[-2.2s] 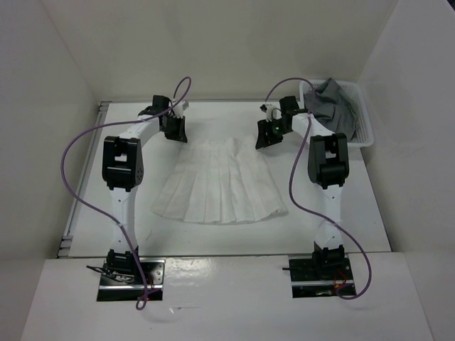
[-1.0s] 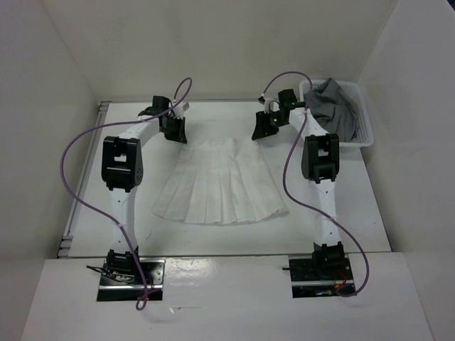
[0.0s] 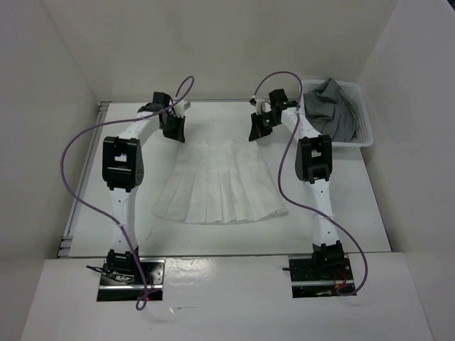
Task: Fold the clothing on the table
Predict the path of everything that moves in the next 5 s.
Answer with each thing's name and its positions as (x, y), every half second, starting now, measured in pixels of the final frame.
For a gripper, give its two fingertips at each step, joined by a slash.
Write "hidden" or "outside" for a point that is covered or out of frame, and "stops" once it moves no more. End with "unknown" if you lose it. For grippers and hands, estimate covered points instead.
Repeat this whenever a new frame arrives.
white pleated skirt: (220, 185) (217, 172) (215, 159) (217, 149) (218, 151) (219, 167) (221, 185) (228, 200) (231, 204) stops
robot's left gripper: (183, 140)/(183, 140) (180, 118)/(180, 119) (180, 115)/(180, 116) (177, 107)/(177, 107) (173, 119)/(174, 119) (171, 131)/(171, 132) (169, 148)/(170, 148) (161, 170)/(161, 170) (167, 147)/(171, 149) (188, 161)/(196, 165) (196, 151)/(205, 154)
robot's right gripper: (249, 140)/(249, 140) (250, 123)/(250, 123) (251, 119)/(251, 119) (251, 103)/(251, 103) (250, 107)/(250, 107) (255, 125)/(255, 125) (257, 147)/(257, 147) (257, 168)/(257, 168) (256, 152)/(256, 152) (261, 150)/(261, 150) (264, 149)/(264, 149)

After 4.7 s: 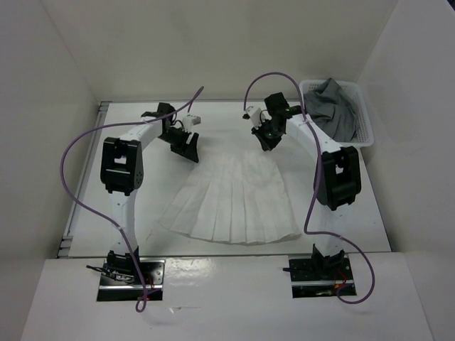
white pleated skirt: (232, 201) (232, 201) (235, 202) (235, 200) (227, 167) (223, 148) (218, 153) (219, 164) (220, 172) (216, 185) (213, 175)
robot's left gripper: (190, 158)/(199, 161) (199, 150)/(207, 153) (204, 155)/(208, 156) (208, 160)/(208, 160) (195, 117)/(195, 117) (191, 112)/(191, 112) (184, 115)/(184, 115) (179, 128)/(179, 128) (179, 145)/(179, 145) (175, 163)/(175, 163) (171, 132)/(171, 132)
robot's right gripper: (263, 149)/(263, 149) (264, 149)/(264, 149) (265, 149)/(265, 149) (265, 149)/(265, 149) (263, 122)/(263, 122) (262, 100)/(262, 100) (260, 110)/(260, 110) (256, 116)/(256, 116) (256, 134)/(256, 134) (252, 158)/(252, 158) (251, 133)/(251, 133)

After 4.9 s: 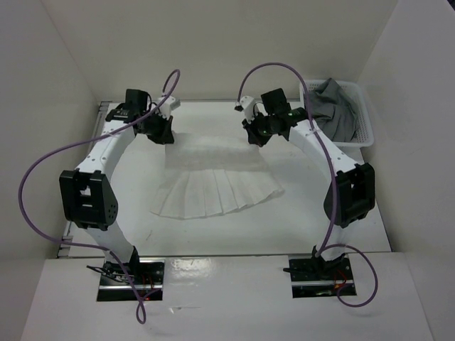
white pleated skirt: (213, 177) (213, 166) (213, 170) (211, 185) (206, 181) (206, 160) (204, 185) (206, 182) (210, 183) (216, 188) (216, 191)
robot's left gripper: (172, 141)/(172, 141) (170, 123)/(170, 123) (173, 137)/(173, 137) (169, 161)/(169, 161) (165, 142)/(165, 142) (161, 122)/(161, 122) (155, 154)/(155, 154) (163, 153)/(163, 153) (153, 122)/(153, 122) (148, 148)/(148, 148) (165, 168)/(165, 168)
robot's right gripper: (251, 142)/(251, 142) (251, 124)/(251, 124) (252, 133)/(252, 133) (247, 168)/(247, 168) (244, 143)/(244, 143) (249, 127)/(249, 127) (255, 150)/(255, 150) (252, 150)/(252, 150) (257, 115)/(257, 115) (275, 131)/(275, 131) (265, 158)/(265, 158)

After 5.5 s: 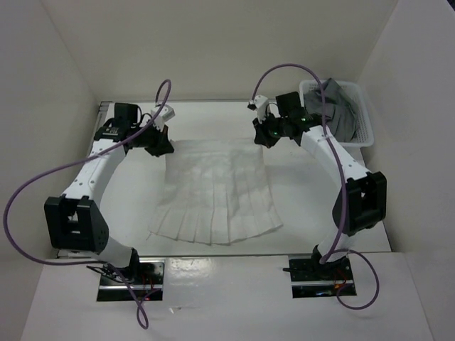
white pleated skirt: (215, 193) (214, 177) (212, 182) (205, 198) (196, 205) stops
robot's left gripper: (172, 150)/(172, 150) (173, 130)/(173, 130) (169, 142)/(169, 142) (161, 183)/(161, 183) (128, 179)/(142, 195) (127, 181)/(144, 193) (129, 183)/(145, 191) (134, 186)/(143, 190) (139, 188)/(146, 189) (145, 188)/(151, 189) (142, 187)/(148, 188)
robot's right gripper: (257, 141)/(257, 141) (253, 128)/(253, 128) (255, 138)/(255, 138) (246, 185)/(246, 185) (268, 206)/(272, 190) (251, 194)/(257, 180) (249, 192)/(255, 185) stops

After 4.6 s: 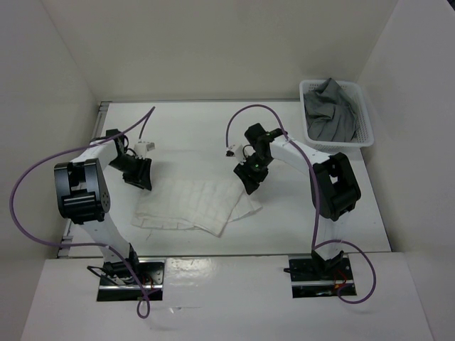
robot's right gripper: (248, 194)/(253, 187) (248, 194)/(253, 187) (248, 194)/(253, 188) (248, 195)/(253, 188) (243, 194)/(247, 188) (228, 216)/(230, 208) (220, 226)/(222, 216) (227, 211)/(231, 200) (250, 190)/(257, 184) (244, 196)/(250, 191) (239, 200)/(244, 198)

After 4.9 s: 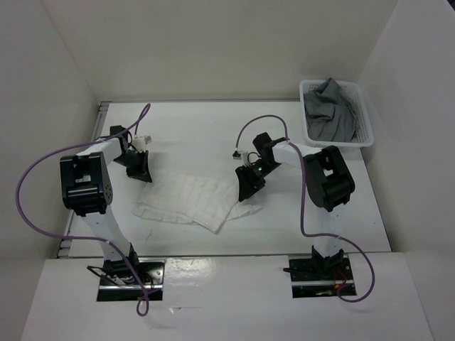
white pleated skirt: (197, 201) (197, 201) (197, 201) (198, 195) (198, 187) (200, 179) stops
robot's right gripper: (239, 200)/(245, 198) (235, 197)/(240, 195) (236, 195)/(236, 195) (235, 177)/(235, 177) (233, 163)/(233, 163) (231, 142)/(232, 142) (235, 151)/(242, 150) (237, 177)/(242, 175) (231, 185)/(235, 184) (233, 181)/(237, 180) (236, 179)/(240, 178)

